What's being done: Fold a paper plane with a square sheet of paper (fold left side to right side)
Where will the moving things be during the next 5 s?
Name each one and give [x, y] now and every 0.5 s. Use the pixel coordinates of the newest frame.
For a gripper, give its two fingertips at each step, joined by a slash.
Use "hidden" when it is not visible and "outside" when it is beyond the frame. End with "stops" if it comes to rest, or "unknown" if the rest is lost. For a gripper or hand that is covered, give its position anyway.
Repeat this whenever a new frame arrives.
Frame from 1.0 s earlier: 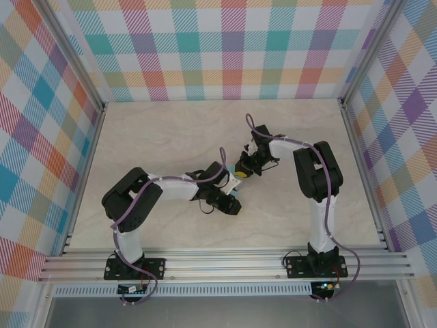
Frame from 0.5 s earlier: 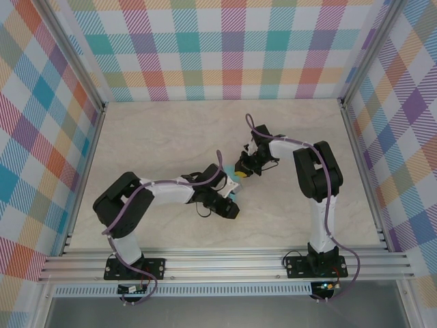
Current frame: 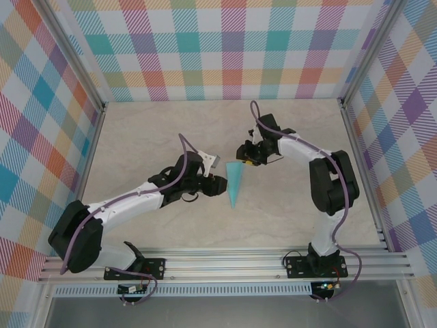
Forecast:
teal folded paper: [234, 180] [233, 180] [228, 178] [233, 179] [240, 182] [239, 181] [240, 174] [241, 157] [241, 149] stops
robot's left gripper: [217, 180]/[226, 183] [195, 168]/[210, 169] [187, 167]/[203, 168] [182, 165]/[199, 165] [179, 165]/[201, 165] [179, 165]/[201, 165] [178, 165]/[201, 165] [176, 164]/[200, 165] [175, 165]/[199, 166] stops
robot's right gripper: [237, 159]/[243, 162] [234, 179]/[241, 181] [231, 174]/[231, 174] [240, 184]/[245, 185] [241, 182]/[253, 183] [237, 193]/[245, 192] [239, 190]/[241, 190] [238, 163]/[238, 163] [243, 159]/[243, 159] [241, 161]/[245, 160] [240, 162]/[245, 162]

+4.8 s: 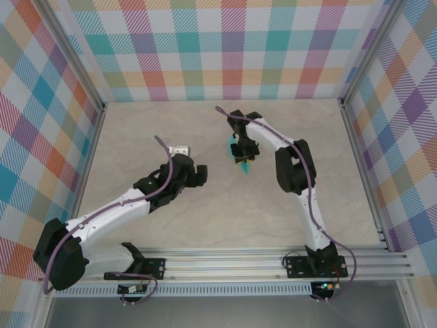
robot's left gripper: [176, 167]/[201, 168] [180, 167]/[204, 168] [181, 166]/[205, 168] [177, 160]/[202, 161] [171, 157]/[195, 155] [190, 166]/[210, 164] [205, 161]/[223, 158] [202, 158]/[219, 153] [166, 154]/[188, 148] [120, 172]/[145, 163] [124, 176]/[148, 170]
robot's right gripper: [240, 163]/[245, 162] [241, 161]/[246, 161] [240, 160]/[246, 160] [239, 153]/[248, 152] [238, 156]/[248, 156] [236, 168]/[245, 168] [232, 167]/[245, 169] [232, 162]/[246, 163] [248, 150]/[270, 150] [287, 169]/[311, 172] [287, 158]/[309, 158]

